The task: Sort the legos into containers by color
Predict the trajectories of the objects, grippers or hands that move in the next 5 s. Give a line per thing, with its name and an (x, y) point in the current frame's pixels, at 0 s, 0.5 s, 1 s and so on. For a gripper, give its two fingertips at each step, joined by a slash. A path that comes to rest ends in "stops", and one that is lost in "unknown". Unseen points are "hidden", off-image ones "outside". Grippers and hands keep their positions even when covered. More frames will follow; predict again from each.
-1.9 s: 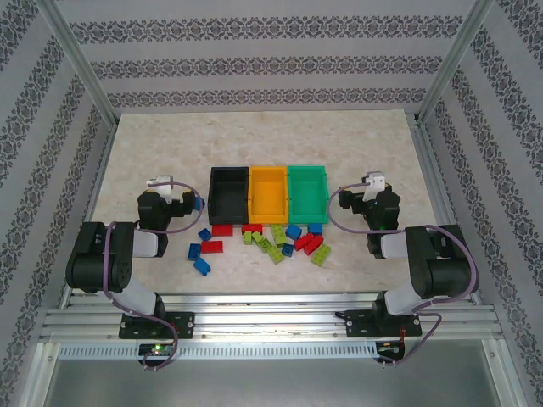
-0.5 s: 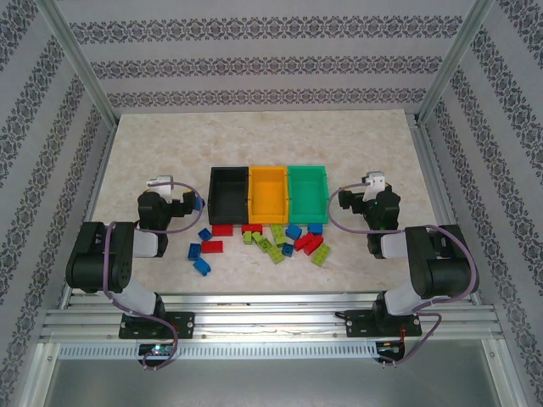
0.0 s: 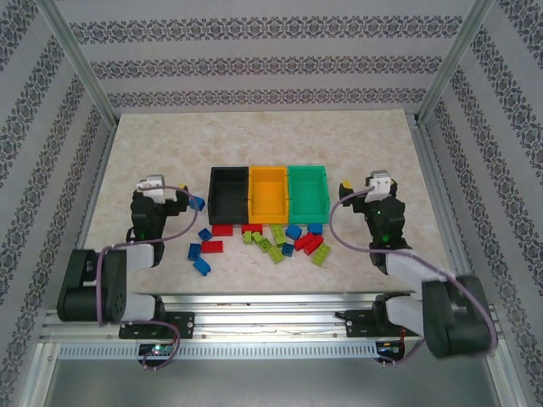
blue lego brick: (197, 203) (197, 203) (197, 204) (197, 204) (197, 204) hidden (233, 206) (231, 204) stops
robot's left gripper: (150, 187)/(180, 185) (161, 186)/(187, 177) (179, 209)/(202, 199) (189, 208)/(208, 203) (191, 205)/(203, 202) (212, 181)/(226, 180) (209, 187)/(232, 187) (199, 190)/(222, 189) (199, 196)/(220, 195) stops
robot's right gripper: (348, 180)/(378, 178) (336, 178)/(360, 183) (329, 196)/(355, 200) (326, 199)/(353, 201) (325, 200)/(352, 202) (324, 201)/(351, 203) (319, 202)/(345, 203) (312, 218)/(331, 218) (308, 227)/(326, 225) (306, 231)/(323, 230) (307, 229)/(318, 227)

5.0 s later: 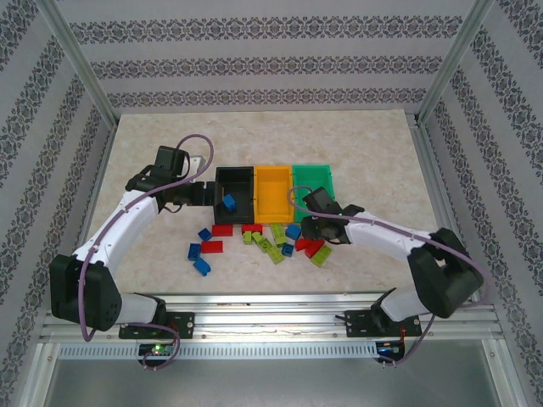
blue lego brick: (229, 203) (229, 203) (228, 206) (227, 207) (227, 207) (224, 200) (220, 192) stops
blue lego brick: hidden hidden (242, 203) (242, 203) (242, 203) (238, 197) (233, 188) stops
black bin: (234, 195) (234, 195) (234, 195) (234, 195) (234, 195) (230, 189) (226, 181) stops
yellow bin: (274, 194) (274, 194) (274, 194) (274, 194) (274, 194) (270, 187) (264, 178) stops
green bin: (313, 194) (313, 194) (313, 194) (313, 194) (313, 194) (308, 186) (302, 176) stops
robot's left gripper: (197, 195)/(219, 195) (190, 193)/(213, 193) (180, 190)/(205, 192) (177, 196)/(202, 197) (182, 200)/(206, 201) (184, 200)/(207, 201) (183, 198)/(206, 200) (183, 198)/(206, 199) (187, 214)/(206, 215) (190, 231)/(209, 233) (194, 234)/(214, 239)
robot's right gripper: (307, 229)/(318, 228) (259, 200)/(270, 197) (235, 187)/(250, 182) (273, 203)/(290, 197) (292, 212)/(304, 209) (288, 199)/(295, 198) (280, 185)/(286, 185) (279, 179)/(295, 178) (308, 217)/(323, 213) (309, 208)/(325, 205) (309, 207)/(325, 204)

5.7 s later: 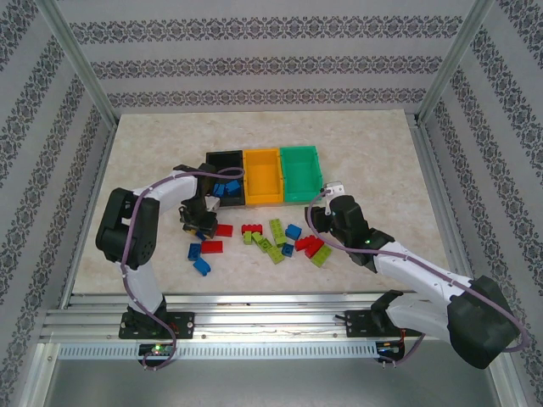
blue lego brick: (202, 234) hidden hidden hidden (228, 170) stops
robot's left gripper: (197, 234)/(208, 237) (205, 196)/(214, 198) (210, 173)/(229, 177) (201, 171)/(222, 176) (200, 173)/(220, 178) (200, 174)/(220, 179) (199, 174)/(220, 179) (199, 173)/(219, 179) (199, 173)/(220, 179) (191, 171)/(212, 174) (182, 170)/(203, 170)
robot's right gripper: (309, 207)/(325, 204) (310, 207)/(326, 203) (302, 214)/(317, 211) (287, 219)/(302, 215) (286, 227)/(300, 222) (283, 231)/(297, 226) (284, 233)/(297, 228) (288, 234)/(300, 231) (291, 229)/(300, 226) (255, 193)/(265, 190) (223, 168)/(237, 165)

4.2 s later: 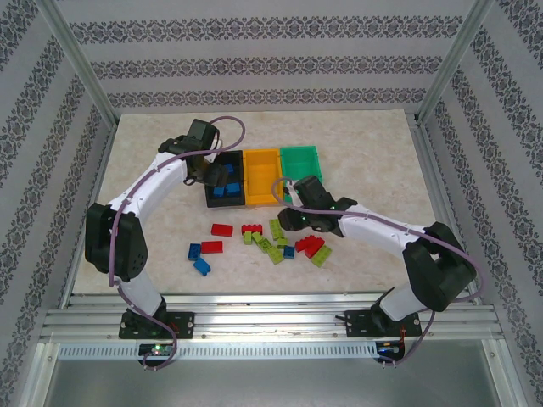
blue lego brick: (288, 252) (288, 252) (288, 252) (288, 252) (288, 252) hidden hidden hidden hidden hidden (218, 180)
robot's left gripper: (198, 173)/(219, 179) (183, 170)/(204, 170) (183, 169)/(204, 168) (187, 170)/(208, 169) (188, 165)/(208, 165) (189, 165)/(209, 165) (190, 166)/(210, 165) (191, 166)/(211, 166) (187, 167)/(207, 167) (183, 166)/(203, 166) (181, 168)/(202, 168)
robot's right gripper: (282, 219)/(292, 216) (235, 175)/(246, 173) (235, 185)/(249, 183) (276, 233)/(289, 228) (289, 261)/(301, 258) (284, 254)/(299, 251) (280, 249)/(295, 246) (289, 251)/(301, 249) (260, 213)/(272, 210) (228, 169)/(240, 167) (237, 182)/(251, 179)

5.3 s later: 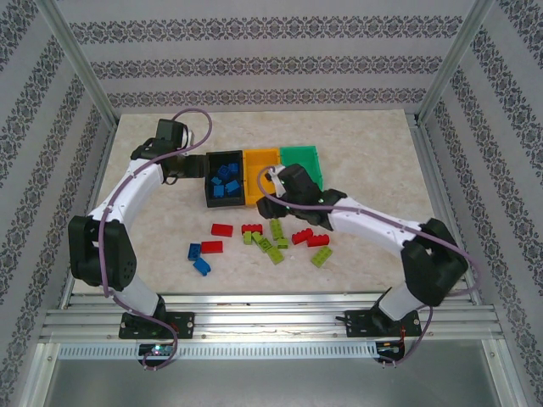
blue lego brick: (194, 252) (194, 252) (194, 252) (194, 252) (194, 252) (194, 252) (193, 251) hidden (229, 181) stops
robot's left gripper: (181, 168)/(202, 168) (185, 166)/(205, 165) (184, 222)/(204, 216) (185, 254)/(203, 247) (184, 255)/(203, 251) (185, 258)/(201, 254) (190, 248)/(199, 246) (202, 203)/(210, 201) (216, 175)/(229, 173) (205, 188)/(222, 186) (192, 236)/(209, 233)
robot's right gripper: (261, 204)/(275, 198) (280, 221)/(293, 215) (284, 212)/(299, 207) (285, 211)/(299, 206) (286, 211)/(300, 206) (290, 209)/(304, 204) (290, 209)/(305, 204) (289, 210)/(304, 205) stops

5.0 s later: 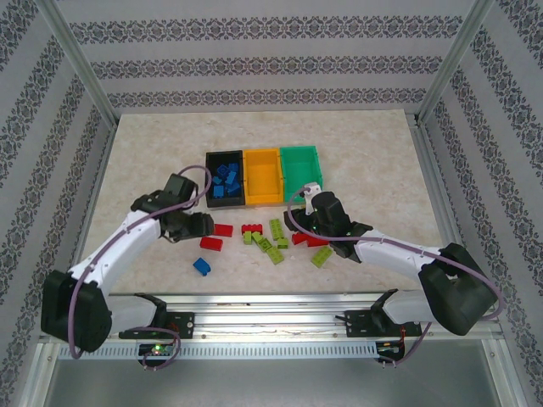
blue lego brick: (202, 266) (202, 266) (202, 266) (209, 247) (216, 229) (222, 212) (221, 201) (220, 191) (219, 182) stops
robot's left gripper: (192, 233)/(209, 230) (191, 262)/(207, 255) (193, 272)/(209, 266) (200, 263)/(213, 260) (205, 260)/(215, 258) (219, 198)/(228, 197) (211, 164)/(222, 165) (204, 169)/(222, 171) (189, 178)/(205, 178) (200, 176)/(215, 174) (207, 177)/(222, 176)
robot's right gripper: (287, 212)/(301, 208) (287, 212)/(302, 208) (287, 212)/(302, 208) (287, 212)/(302, 208) (288, 212)/(302, 208) (288, 212)/(302, 208) (288, 211)/(303, 207) (288, 211)/(302, 207) (281, 213)/(296, 209) (276, 228)/(290, 224) (271, 230)/(285, 225)

